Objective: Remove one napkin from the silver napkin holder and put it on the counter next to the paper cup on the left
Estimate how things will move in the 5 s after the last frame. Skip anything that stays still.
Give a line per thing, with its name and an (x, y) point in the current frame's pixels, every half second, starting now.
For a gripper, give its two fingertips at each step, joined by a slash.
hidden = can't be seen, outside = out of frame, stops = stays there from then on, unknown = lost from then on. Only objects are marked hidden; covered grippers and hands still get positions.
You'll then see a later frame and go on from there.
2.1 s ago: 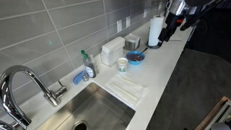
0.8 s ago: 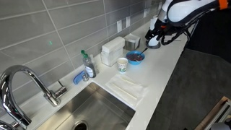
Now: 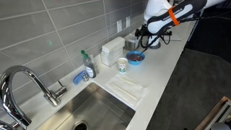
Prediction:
gripper: (147, 38)/(138, 39) (143, 35)/(134, 35) (142, 36)/(133, 36) (142, 37)/(133, 36) (139, 38)/(131, 37) (136, 39)/(132, 38) (136, 39)/(132, 38) (135, 39)/(132, 39) (133, 39)/(133, 39) (133, 38)/(133, 38) (133, 35)/(133, 35)

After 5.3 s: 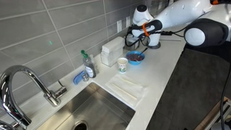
gripper: (133, 34)/(133, 34) (137, 33)/(137, 33) (137, 34)/(136, 34) (135, 38)/(132, 37) (134, 39)/(132, 38) (134, 39)/(132, 39) (134, 40)/(132, 39) (133, 40)/(133, 40) (133, 40)/(133, 40) (133, 36)/(133, 36) (134, 34)/(134, 34)

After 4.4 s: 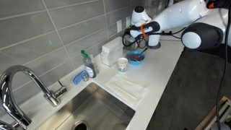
gripper: (133, 36)/(133, 36) (134, 34)/(134, 34) (135, 35)/(135, 35) (137, 38)/(137, 38) (138, 38)/(136, 37) (142, 38)/(135, 36) (141, 41)/(134, 37) (139, 42)/(133, 38) (137, 40)/(133, 36) (137, 38)/(133, 35) (136, 37)/(133, 34)

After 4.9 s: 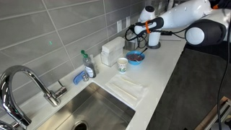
white paper napkin: (132, 37) (132, 37) (133, 36) (135, 36) (135, 40) (127, 49) (120, 58) (116, 62) (112, 65) (109, 68) (111, 70)
gripper: (137, 37)/(133, 34) (134, 36)/(134, 35) (135, 35)/(135, 35) (135, 30)/(135, 30) (139, 32)/(139, 32) (134, 39)/(133, 39) (120, 54)/(120, 54) (117, 56)/(117, 56) (111, 58)/(111, 58) (108, 60)/(108, 60) (107, 65)/(107, 65)

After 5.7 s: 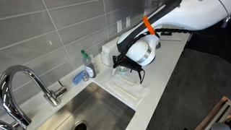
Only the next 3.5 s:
white paper napkin: (114, 74) (115, 77) (115, 78) (117, 78) (119, 78) (120, 79) stops
gripper: (114, 66)/(114, 66) (115, 67)/(115, 67) (112, 65)/(112, 65) (116, 73)/(116, 73) (125, 81)/(125, 81) (129, 74)/(123, 74) (136, 65)/(127, 68) (134, 54)/(125, 59)

